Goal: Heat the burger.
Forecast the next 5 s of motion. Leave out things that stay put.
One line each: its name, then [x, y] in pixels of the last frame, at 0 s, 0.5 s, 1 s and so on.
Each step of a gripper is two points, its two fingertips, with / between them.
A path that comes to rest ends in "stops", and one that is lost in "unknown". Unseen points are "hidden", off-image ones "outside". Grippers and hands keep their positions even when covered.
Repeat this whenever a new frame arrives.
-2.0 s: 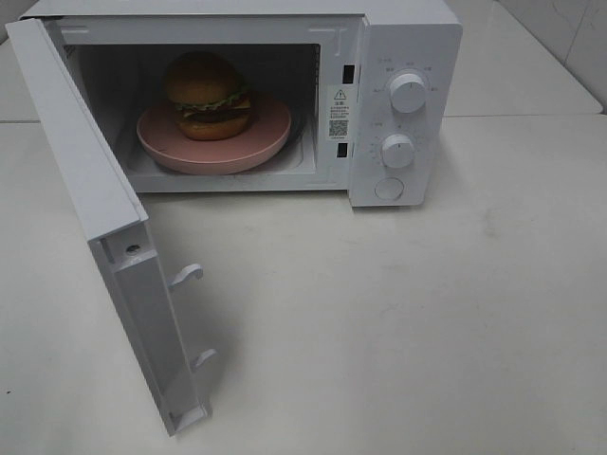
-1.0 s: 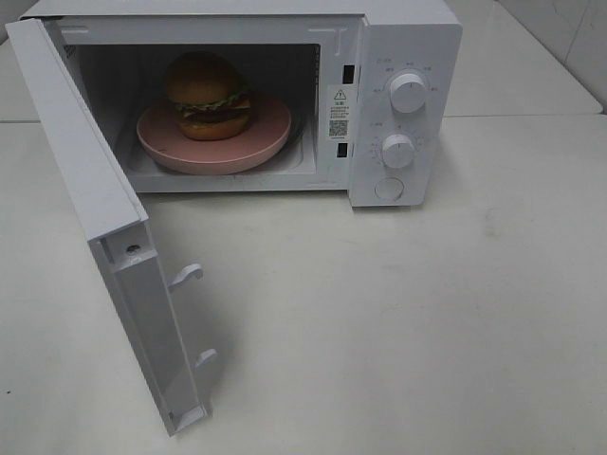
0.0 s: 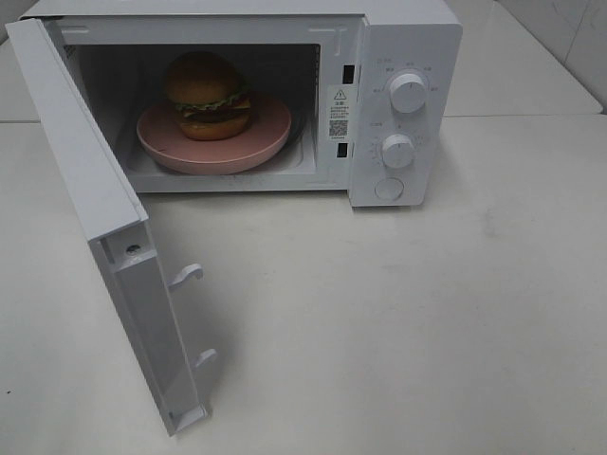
white microwave door: [107, 214] [107, 214] [107, 214] [107, 214] [107, 214] [107, 214] [107, 214] [107, 214] [168, 180] [194, 144] [201, 125]
left gripper: outside outside outside outside outside outside outside [48, 155]/[53, 165] [109, 152]/[114, 161] [171, 128]/[175, 134] [221, 103]/[226, 108]

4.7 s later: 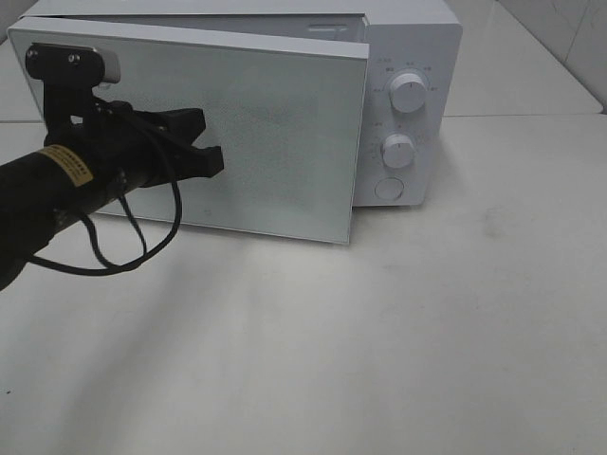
white microwave door: [201, 131] [202, 122] [202, 115] stops
left gripper: [197, 115]/[202, 120] [236, 95]/[242, 100] [281, 91]/[286, 96] [310, 149]/[315, 155] [300, 217]/[302, 225] [178, 268]/[174, 280] outside outside outside outside outside

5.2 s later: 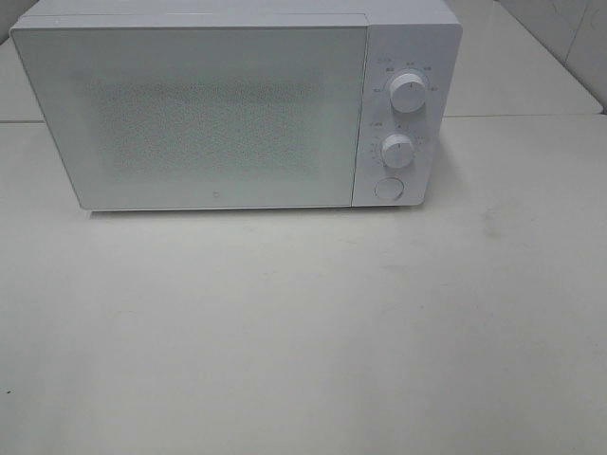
right gripper: outside outside outside outside outside outside [536, 154]/[580, 137] [511, 148]/[574, 137] [476, 152]/[559, 148] [430, 201]/[512, 199] [397, 190]/[476, 190]

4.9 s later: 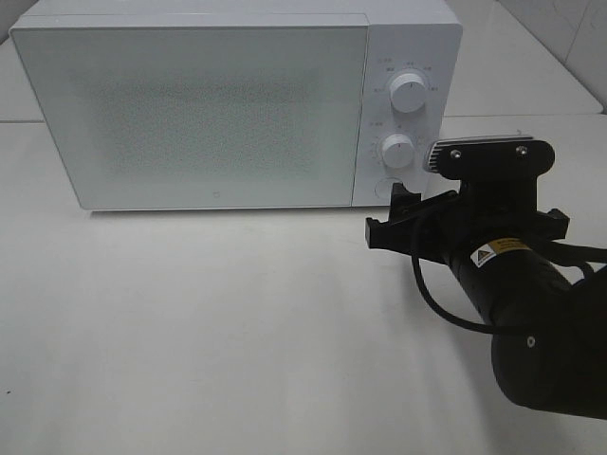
right gripper: [397, 190]/[476, 190] [397, 190]/[476, 190] [401, 174]/[477, 174] [380, 164]/[446, 164] [370, 153]/[431, 153] [371, 149]/[422, 149] [377, 150]/[417, 150] [380, 150]/[415, 150] [381, 147]/[414, 153] [385, 140]/[411, 161] [393, 136]/[403, 165]

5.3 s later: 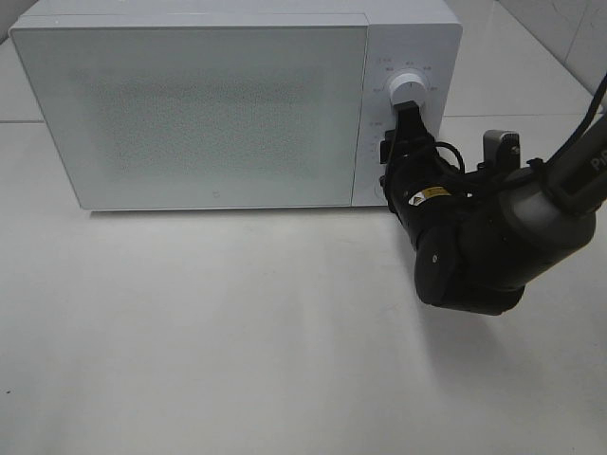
right gripper: [397, 135]/[398, 167] [402, 135]/[393, 166] [404, 136]/[391, 166] [407, 134]/[392, 173] [409, 135]/[397, 192] [390, 157]/[398, 195] [372, 216]/[392, 210] [417, 271]/[431, 256] [515, 274]/[525, 264] [599, 277]/[605, 272] outside

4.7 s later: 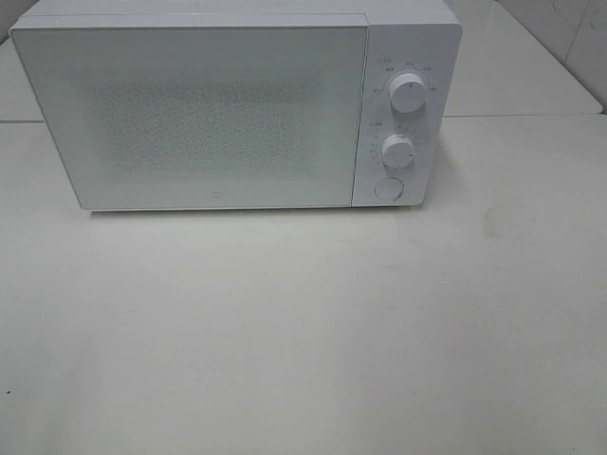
right gripper: outside outside outside outside [602, 156]/[605, 140] [519, 131]/[525, 121] [508, 152]/[569, 146] [468, 182]/[549, 177] [418, 210]/[497, 209] [406, 215]/[484, 224] [423, 214]/[465, 254]

